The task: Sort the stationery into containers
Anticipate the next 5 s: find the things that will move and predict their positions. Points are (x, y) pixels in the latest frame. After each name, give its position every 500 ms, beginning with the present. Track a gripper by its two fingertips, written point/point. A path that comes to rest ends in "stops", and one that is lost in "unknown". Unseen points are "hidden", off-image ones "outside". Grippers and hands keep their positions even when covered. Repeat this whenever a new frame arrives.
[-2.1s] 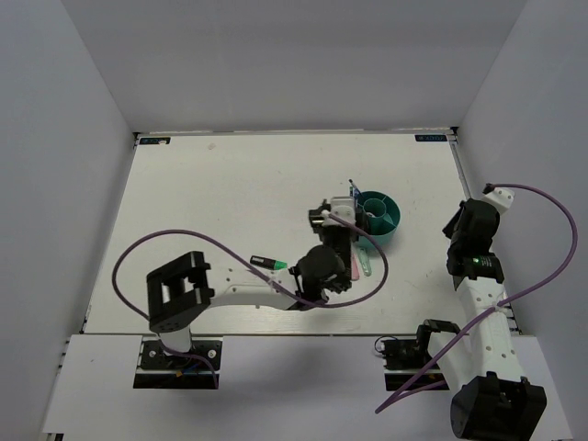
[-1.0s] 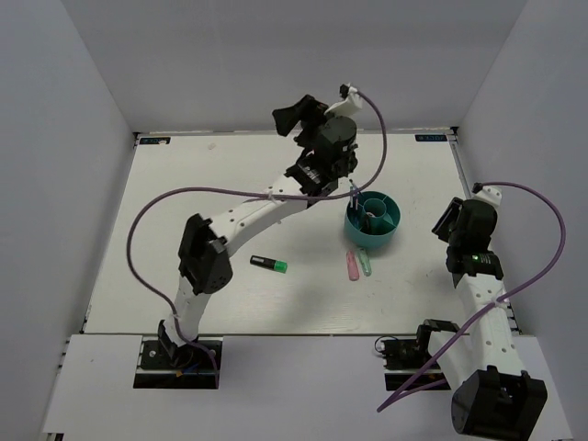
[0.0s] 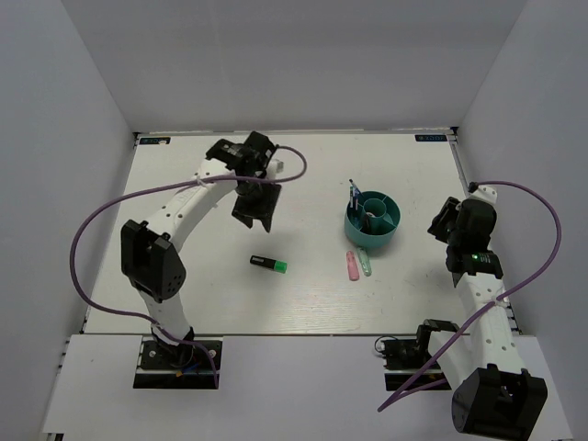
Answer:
black highlighter with green cap: (268, 264) (268, 264) (268, 264) (268, 264) (268, 264) (270, 265) (331, 230) (377, 211) (389, 199) hidden hidden
robot's left gripper: (253, 227)/(270, 231) (262, 250)/(271, 268) (272, 249)/(274, 269) (276, 251)/(277, 271) (274, 255)/(276, 274) (273, 263)/(275, 271) (335, 228)/(340, 235) (384, 208)/(392, 214) (388, 194)/(398, 198) (380, 200)/(390, 202) (376, 207)/(386, 208)
robot's right gripper: (436, 219)/(447, 223) (434, 219)/(445, 223) (432, 220)/(443, 225) (432, 221)/(443, 225) (431, 221)/(444, 226) (431, 221)/(444, 226) (434, 221)/(447, 226) (442, 221)/(455, 227) (447, 221)/(460, 228) (450, 222)/(464, 229) (452, 222)/(466, 229)

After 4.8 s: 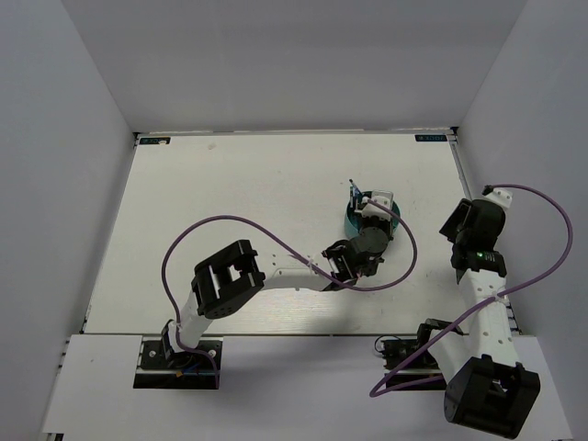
robot's left gripper: (378, 204)/(388, 205) (374, 209)/(384, 210) (372, 212)/(382, 213) (367, 213)/(385, 215) (350, 214)/(372, 219) (252, 224)/(284, 229) (205, 251)/(237, 255) (201, 254)/(233, 259) stops
robot's right gripper: (452, 222)/(466, 229) (453, 222)/(467, 230) (453, 222)/(467, 230) (454, 222)/(468, 230) (427, 221)/(448, 226) (382, 255)/(387, 252) (371, 276)/(378, 272) (363, 271)/(376, 265) (361, 267)/(374, 262) (361, 266)/(374, 261) (361, 264)/(366, 262)

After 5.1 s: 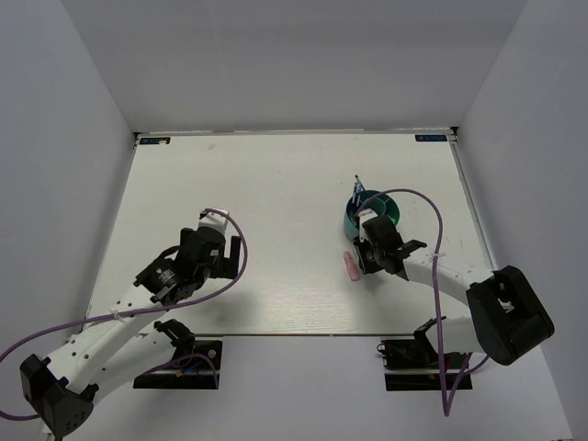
pale green translucent highlighter: (361, 259) (366, 232) (371, 204) (376, 202) (378, 205) (380, 209) (383, 212) (386, 215) (387, 218) hidden (387, 219)
robot's right gripper: (361, 264)/(366, 263) (356, 263)/(361, 260) (367, 208)/(373, 205) (405, 200)/(409, 195) (404, 204)/(406, 198) (406, 207)/(407, 201) (402, 210)/(403, 205) (400, 216)/(402, 204) (393, 209)/(396, 199) (351, 290)/(357, 284) (342, 273)/(353, 264)

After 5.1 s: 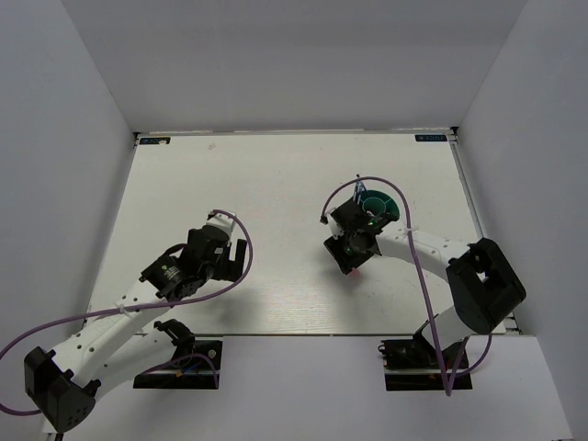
pink translucent highlighter: (351, 266) (351, 266) (349, 266) (347, 269) (338, 221) hidden (398, 203) (393, 208) (390, 212) stops
robot's left gripper: (209, 258)/(239, 265) (209, 258)/(239, 265) (209, 258)/(239, 265) (208, 257)/(239, 265) (208, 257)/(239, 265) (208, 257)/(239, 265) (209, 258)/(239, 266) (209, 258)/(239, 266) (209, 258)/(239, 266) (221, 263)/(228, 265) (210, 261)/(239, 271)
robot's right gripper: (342, 270)/(354, 262) (343, 268)/(354, 260) (341, 269)/(347, 266) (338, 272)/(342, 268) (366, 195)/(373, 192) (402, 186)/(409, 185) (396, 195)/(402, 195) (389, 201)/(395, 202) (388, 199)/(399, 200) (391, 198)/(419, 197) (392, 233)/(421, 232)

